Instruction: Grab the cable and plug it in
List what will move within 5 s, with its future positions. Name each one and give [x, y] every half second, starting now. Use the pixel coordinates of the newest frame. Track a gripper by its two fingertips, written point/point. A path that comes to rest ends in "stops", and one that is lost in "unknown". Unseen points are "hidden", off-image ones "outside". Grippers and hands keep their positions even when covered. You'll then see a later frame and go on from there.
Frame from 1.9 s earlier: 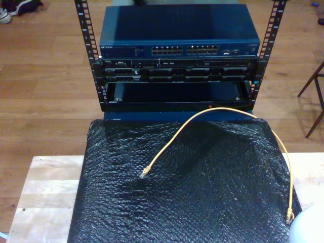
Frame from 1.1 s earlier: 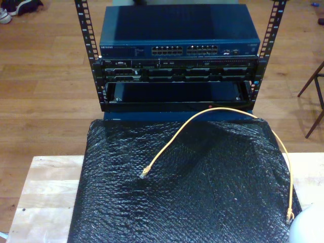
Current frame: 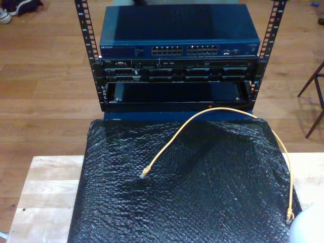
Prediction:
robot's left gripper: outside outside outside outside outside outside [42, 231]/outside [56, 220]/outside [70, 215]/outside [75, 212]/outside [75, 213]/outside
robot's right gripper: outside outside outside outside outside outside outside outside [302, 103]/[291, 78] [240, 107]/[228, 82] [197, 130]/[181, 108]

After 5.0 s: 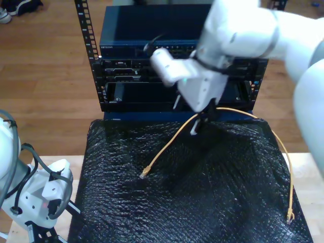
yellow ethernet cable: [229, 151] [229, 151] [229, 151] [229, 151] [229, 151] [229, 151] [229, 151] [233, 151] [238, 151] [242, 151] [249, 153]
robot's left gripper: [75, 213]/outside [75, 214]/outside [75, 214]/outside [75, 215]/outside [75, 215]/outside [75, 215]/outside [75, 215]/outside [75, 215]/outside [75, 214]/outside [89, 202]/[83, 233] [117, 174]/[113, 203]
robot's right gripper: [197, 130]/[181, 108] [178, 153]/[159, 132] [169, 167]/[150, 147] [165, 171]/[151, 157] [160, 168]/[150, 157] [156, 167]/[149, 159] [154, 168]/[148, 162] [155, 167]/[149, 161] [154, 166]/[152, 163] [177, 151]/[175, 148] [205, 139]/[204, 135]

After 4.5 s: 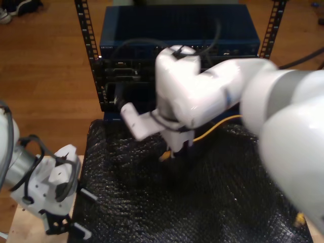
yellow ethernet cable: [242, 151] [249, 153] [255, 155] [260, 156] [259, 156] [258, 156] [257, 156] [257, 156] stops
robot's left gripper: [89, 202]/[83, 233] [117, 174]/[113, 203] [156, 142]/[154, 170] [172, 113]/[171, 142] [179, 109]/[178, 134] [184, 105]/[183, 128] [184, 110]/[183, 128] [183, 113]/[183, 125] [183, 115]/[183, 124] [184, 118]/[184, 122] [180, 120]/[180, 123]
robot's right gripper: [177, 151]/[175, 148] [205, 139]/[204, 135] [224, 133]/[224, 129] [208, 127]/[207, 123] [204, 126]/[204, 123] [203, 127]/[203, 123] [202, 125]/[202, 121] [201, 125]/[201, 122] [201, 124]/[201, 120] [201, 124]/[201, 121] [201, 134]/[200, 113]

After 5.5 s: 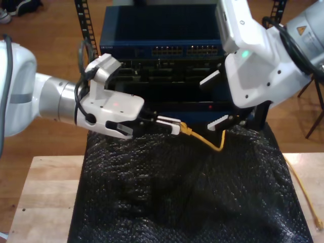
yellow ethernet cable: [251, 156] [241, 147] [237, 142] [231, 135] [223, 130] [217, 125] [215, 123] [214, 123] [213, 123] [212, 120] [212, 117]
robot's left gripper: [176, 128]/[175, 130] [159, 133]/[157, 135] [151, 129]/[148, 130] [146, 125]/[143, 125] [144, 122]/[140, 122] [141, 122]/[137, 122] [141, 121]/[137, 121] [140, 122]/[136, 122] stops
robot's right gripper: [215, 126]/[208, 87] [223, 120]/[217, 71] [191, 134]/[182, 83] [170, 140]/[160, 89] [159, 135]/[151, 94] [158, 129]/[153, 99] [158, 122]/[154, 100] [153, 125]/[150, 106] [153, 124]/[150, 106] [152, 122]/[149, 109] [153, 114]/[152, 108]

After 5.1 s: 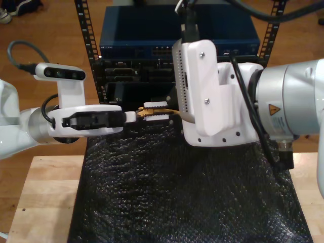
yellow ethernet cable: [212, 117] [212, 117] [222, 108] [218, 110] [214, 112] [211, 115] [208, 117] stops
robot's left gripper: [138, 121]/[134, 121] [147, 114]/[114, 115] [146, 111]/[118, 113] [147, 112]/[121, 113] [148, 113]/[122, 114] [149, 113]/[123, 114] [149, 113]/[123, 115] [150, 117]/[124, 118] [150, 119]/[124, 120] stops
robot's right gripper: [153, 114]/[152, 108] [152, 114]/[152, 108] [166, 105]/[166, 99] [165, 106]/[165, 100] [157, 110]/[157, 104] [153, 113]/[153, 107] [149, 115]/[148, 108] [148, 117]/[147, 111] [147, 114]/[147, 108] stops

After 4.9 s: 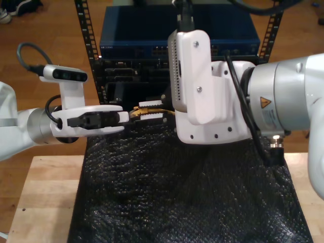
yellow ethernet cable: [207, 116] [207, 116] [206, 116] [208, 115] [219, 108] [229, 105] [237, 109] [245, 114] [249, 119] [252, 119] [258, 116]
robot's left gripper: [151, 120]/[125, 120] [151, 120]/[125, 120] [151, 120]/[125, 120] [149, 117]/[124, 118] [135, 105]/[113, 107] [105, 116]/[85, 129] [40, 160]/[22, 189] outside outside outside outside
robot's right gripper: [147, 114]/[147, 107] [147, 114]/[147, 107] [147, 114]/[146, 108] [148, 114]/[147, 108] [168, 103]/[168, 97] [183, 101]/[183, 96] [201, 106]/[201, 101] [210, 112]/[210, 107] [213, 117]/[213, 112] [217, 119]/[217, 115] [228, 112]/[229, 107]

